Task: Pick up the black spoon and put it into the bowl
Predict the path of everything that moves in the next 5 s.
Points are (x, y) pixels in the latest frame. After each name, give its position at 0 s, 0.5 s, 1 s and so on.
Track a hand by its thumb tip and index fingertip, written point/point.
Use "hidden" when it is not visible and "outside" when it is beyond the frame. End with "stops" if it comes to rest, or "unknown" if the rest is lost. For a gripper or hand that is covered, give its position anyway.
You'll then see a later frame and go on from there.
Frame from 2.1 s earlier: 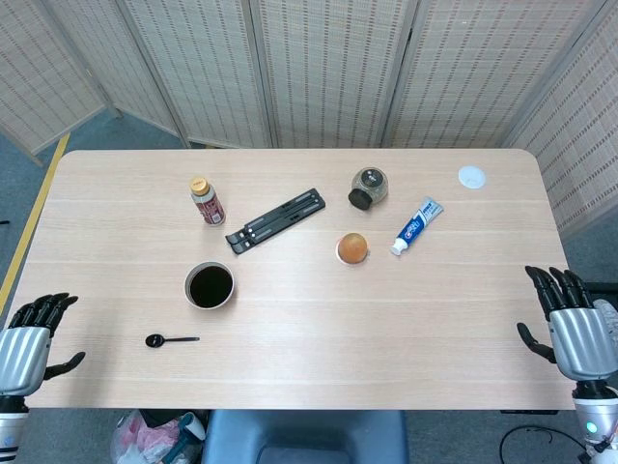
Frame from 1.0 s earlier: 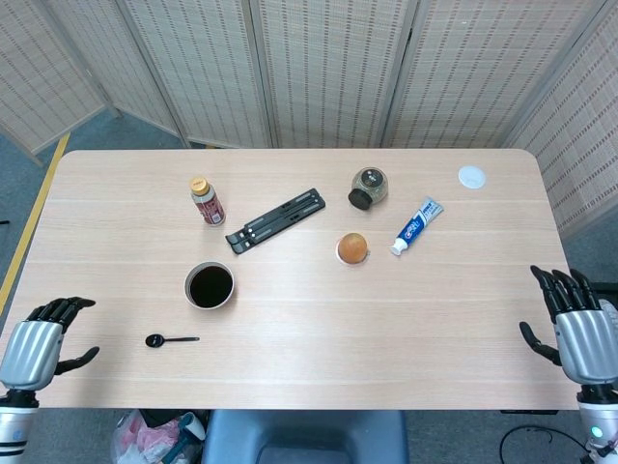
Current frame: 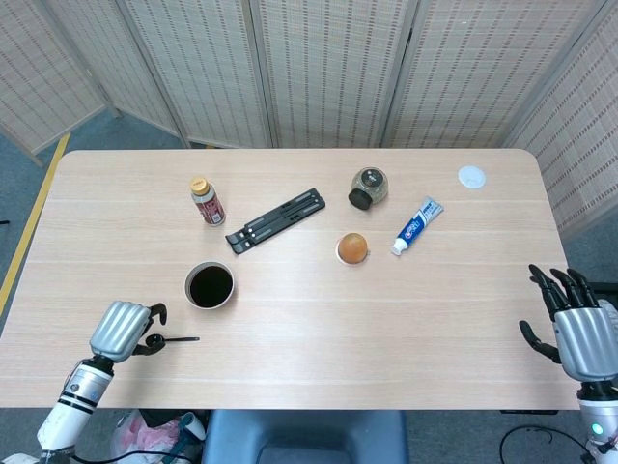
left hand: (162, 343)/(163, 323) (179, 346)/(181, 325) (183, 347)/(184, 330) (184, 345)/(185, 334) (185, 344)/(187, 335) (186, 345)/(188, 337) stops
right hand: (521, 322)/(530, 266) (525, 323)/(534, 267) (526, 322)/(535, 266) (529, 322)/(538, 266) (532, 324)/(542, 268) (534, 326)/(545, 270) (536, 325)/(546, 269) (538, 326)/(550, 270) stops

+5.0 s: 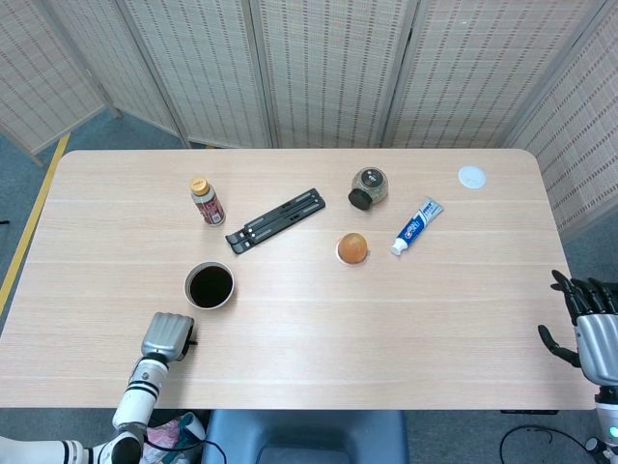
black spoon: (170, 340) (169, 333) (174, 318) (209, 302) (222, 288) (213, 284) (216, 287) (222, 286) (222, 285) (223, 289) (219, 284)
left hand: (188, 345)/(189, 340) (185, 334)/(185, 329) (189, 318)/(188, 312) (222, 302)/(222, 295) (235, 285)/(235, 279) (227, 279)/(227, 274) (229, 286)/(229, 280) (235, 284)/(235, 278) (235, 282)/(235, 276) (235, 289)/(235, 283) (232, 282)/(231, 276)
right hand: (540, 327)/(552, 271) (539, 326)/(550, 271) (543, 324)/(555, 269) (556, 320)/(573, 263) (558, 322)/(575, 265) (555, 321)/(572, 264) (556, 322)/(573, 265) (559, 324)/(577, 267) (561, 325)/(579, 268) stops

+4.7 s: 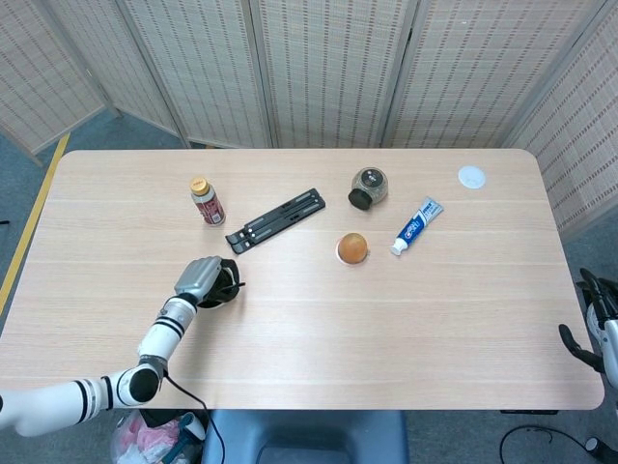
black spoon: (224, 289) (215, 281) (211, 291) (222, 286) (209, 287) (214, 287) (214, 281) (214, 284) (219, 289) (216, 287) (211, 287)
left hand: (238, 288)/(238, 282) (228, 278)/(227, 273) (224, 290)/(224, 284) (235, 284)/(235, 278) (222, 285)/(222, 279) (227, 285)/(226, 279) (227, 278)/(226, 273) (226, 282)/(226, 276) (232, 291)/(232, 267) (199, 287)/(197, 243) (141, 310)/(135, 260)
right hand: (561, 326)/(581, 270) (563, 326)/(583, 270) (558, 324)/(577, 268) (563, 326)/(583, 270) (557, 324)/(577, 268) (560, 326)/(581, 270) (562, 326)/(583, 270) (561, 326)/(582, 270) (564, 327)/(586, 271) (566, 329)/(587, 272) (553, 332)/(568, 274)

